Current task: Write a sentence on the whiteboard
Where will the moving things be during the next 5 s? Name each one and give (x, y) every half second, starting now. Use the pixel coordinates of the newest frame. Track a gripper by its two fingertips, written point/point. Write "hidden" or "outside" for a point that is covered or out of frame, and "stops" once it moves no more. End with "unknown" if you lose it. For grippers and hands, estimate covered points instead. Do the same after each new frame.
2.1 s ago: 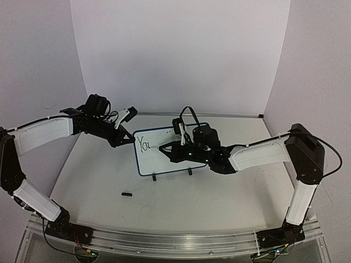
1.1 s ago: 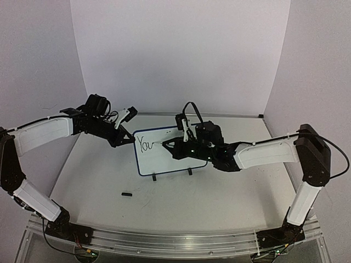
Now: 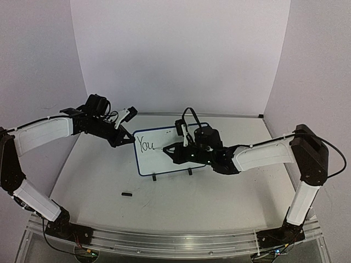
white marker: (164, 149) (166, 143) (166, 140) (166, 140) (166, 141) (166, 142) (170, 142) (171, 142) (172, 144) stops
right gripper: (163, 150)/(163, 148) (165, 144)/(166, 141) (165, 141)/(166, 138) (165, 141)/(165, 138) (165, 142)/(166, 140) (165, 144)/(165, 141) (169, 144)/(170, 141) (170, 144)/(171, 141) (171, 145)/(171, 142) stops

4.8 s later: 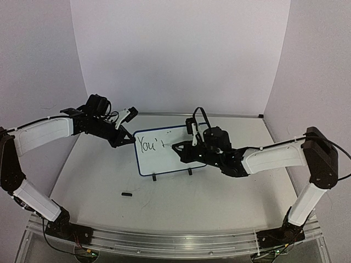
white marker: (173, 146) (174, 144) (176, 143) (178, 145) (179, 145) (180, 141) (178, 143) (176, 146) (177, 147) (181, 147) (187, 146)
right gripper: (172, 147)/(172, 145) (173, 145)/(174, 142) (175, 145)/(176, 142) (177, 146)/(178, 143) (178, 146)/(179, 143) (179, 142)/(180, 140) (177, 144)/(177, 141) (175, 147)/(176, 144) (176, 149)/(177, 146) (180, 148)/(180, 146) (186, 146)/(186, 144)

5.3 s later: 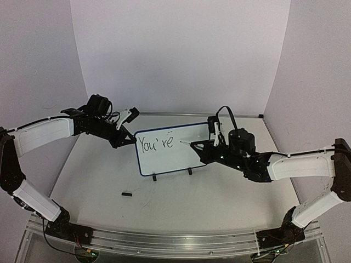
white marker: (191, 145) (197, 143) (196, 143) (195, 141) (192, 143) (192, 145) (195, 142) (196, 141) (197, 144) (199, 141) (181, 155)
right gripper: (190, 145)/(191, 142) (196, 144)/(197, 141) (195, 144)/(195, 141) (194, 142)/(194, 140) (191, 144)/(191, 141) (191, 146)/(192, 143) (194, 144)/(195, 141) (195, 142)/(195, 139) (196, 145)/(197, 142) (198, 142)/(199, 139) (179, 156)/(180, 153)

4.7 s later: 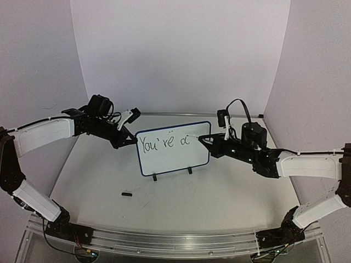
white marker: (200, 138) (171, 163) (160, 165) (156, 163) (156, 166) (158, 170) (159, 168) (161, 167) (163, 170) (163, 166) (164, 162)
right gripper: (199, 139)/(199, 136) (170, 164)/(171, 162) (159, 166)/(160, 164) (155, 164)/(155, 162) (155, 167)/(156, 165) (157, 171)/(158, 169) (158, 169)/(159, 167) (161, 168)/(161, 166) (162, 171)/(162, 169) (162, 167)/(163, 165) (163, 163)/(164, 161)

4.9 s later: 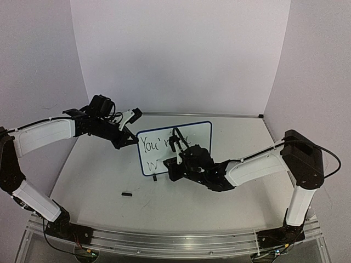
white marker: (164, 162) (166, 163) (168, 165) (167, 163) (167, 166) (169, 170) (167, 161) (166, 160) (167, 161) (169, 164) (169, 168)
right gripper: (163, 163)/(163, 161) (165, 164)/(165, 162) (166, 166)/(167, 164) (166, 164)/(166, 161) (166, 168)/(166, 165) (168, 172)/(168, 169) (166, 162)/(167, 160) (165, 161)/(166, 158) (166, 162)/(167, 160) (168, 165)/(169, 163) (168, 169)/(169, 167)

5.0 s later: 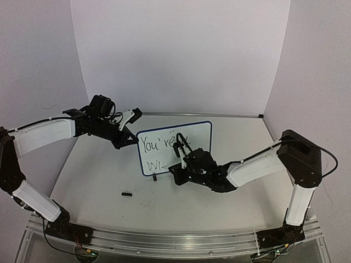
white marker: (169, 168) (169, 167) (170, 159) (174, 163) (174, 168) (178, 165) (175, 165) (175, 164) (177, 159) (179, 161) (180, 166)
right gripper: (168, 169)/(169, 167) (168, 168)/(169, 166) (169, 160)/(170, 158) (173, 164)/(174, 161) (173, 169)/(174, 167) (177, 167)/(178, 164) (174, 167)/(175, 164) (175, 166)/(175, 163) (176, 160)/(177, 158) (178, 162)/(179, 160) (179, 167)/(180, 165)

